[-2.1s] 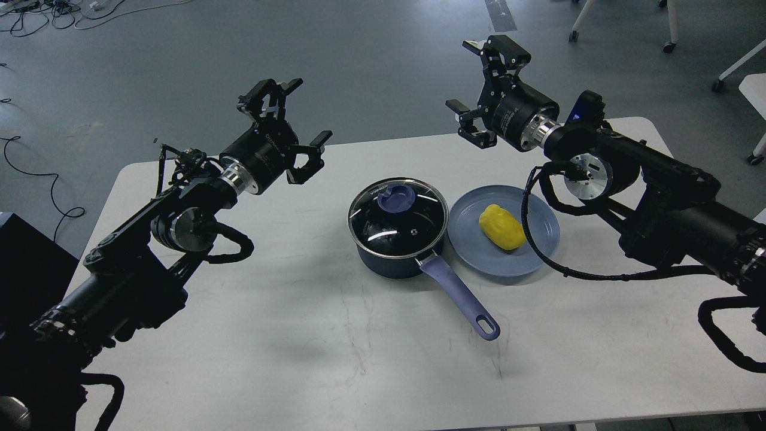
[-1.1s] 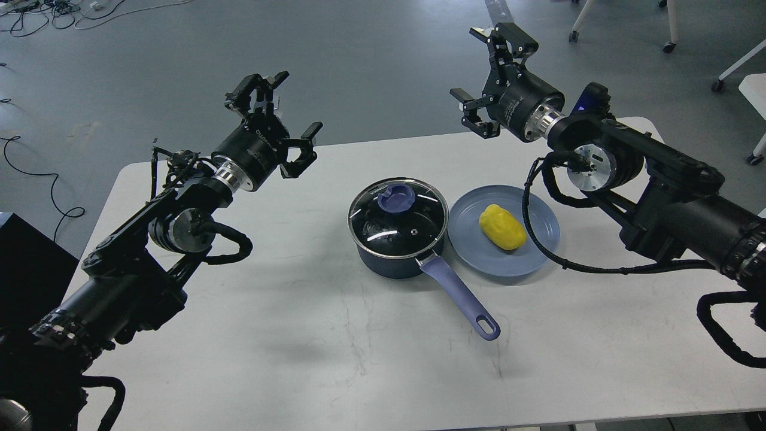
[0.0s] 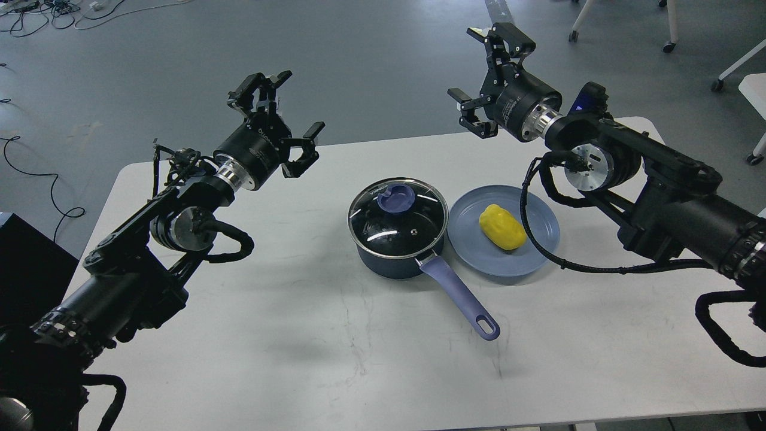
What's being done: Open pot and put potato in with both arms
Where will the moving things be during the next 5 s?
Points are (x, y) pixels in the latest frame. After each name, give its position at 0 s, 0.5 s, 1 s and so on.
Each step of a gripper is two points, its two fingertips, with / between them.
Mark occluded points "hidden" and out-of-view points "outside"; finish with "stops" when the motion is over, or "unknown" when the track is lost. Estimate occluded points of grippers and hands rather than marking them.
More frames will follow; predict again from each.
glass lid with blue knob: (399, 217) (399, 217) (399, 217) (399, 217) (399, 217) (399, 217) (399, 217) (402, 218) (402, 214) (388, 180) (346, 145)
robot's left gripper: (287, 72)/(320, 118) (277, 56)/(310, 103) (339, 48)/(322, 78) (451, 156)/(412, 129) (460, 194)/(425, 160) (432, 207)/(398, 174) (430, 217)/(398, 184) (429, 216)/(409, 195) (419, 211)/(401, 194) (410, 178)/(392, 159) (366, 132)/(346, 113)
robot's right gripper: (467, 31)/(448, 87) (467, 30)/(448, 87) (512, 21)/(487, 76) (577, 50)/(545, 100) (591, 50)/(558, 100) stops

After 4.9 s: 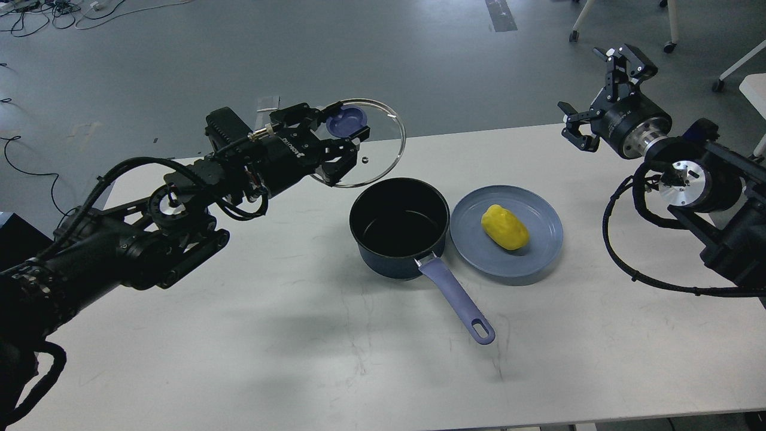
glass lid with blue knob: (357, 142) (256, 169) (244, 220) (255, 243) (265, 265) stops
robot's left gripper: (377, 135)/(357, 116) (276, 148)/(254, 134) (257, 202)/(236, 191) (274, 243)/(252, 233) (279, 255)/(249, 242) (281, 251)/(247, 239) (217, 60)/(183, 67) outside/(272, 33) (264, 9)/(294, 65) (270, 26)/(298, 80) (263, 32)/(292, 86)
robot's right gripper: (593, 49)/(560, 99) (590, 51)/(557, 101) (595, 44)/(561, 94) (603, 43)/(569, 94) (613, 39)/(578, 90) (623, 37)/(587, 88) (610, 21)/(576, 75) (536, 18)/(531, 71) (492, 115)/(523, 125) (498, 196)/(531, 186) (486, 221)/(516, 208)

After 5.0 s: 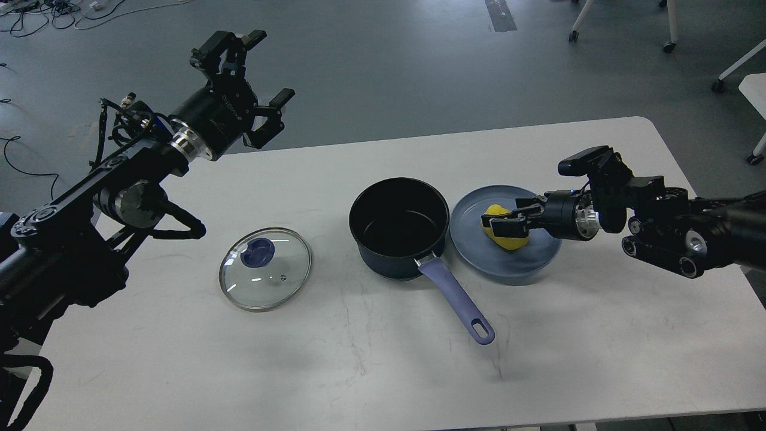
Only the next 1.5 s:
yellow potato: (505, 227) (497, 218) (425, 157) (410, 202)
robot's left gripper: (262, 32)/(291, 86) (254, 41)/(283, 93) (252, 39)/(281, 91) (241, 34)/(272, 86)
robot's right gripper: (485, 222)/(515, 208) (485, 229)/(491, 224) (437, 144)/(444, 137) (387, 209)/(414, 177)

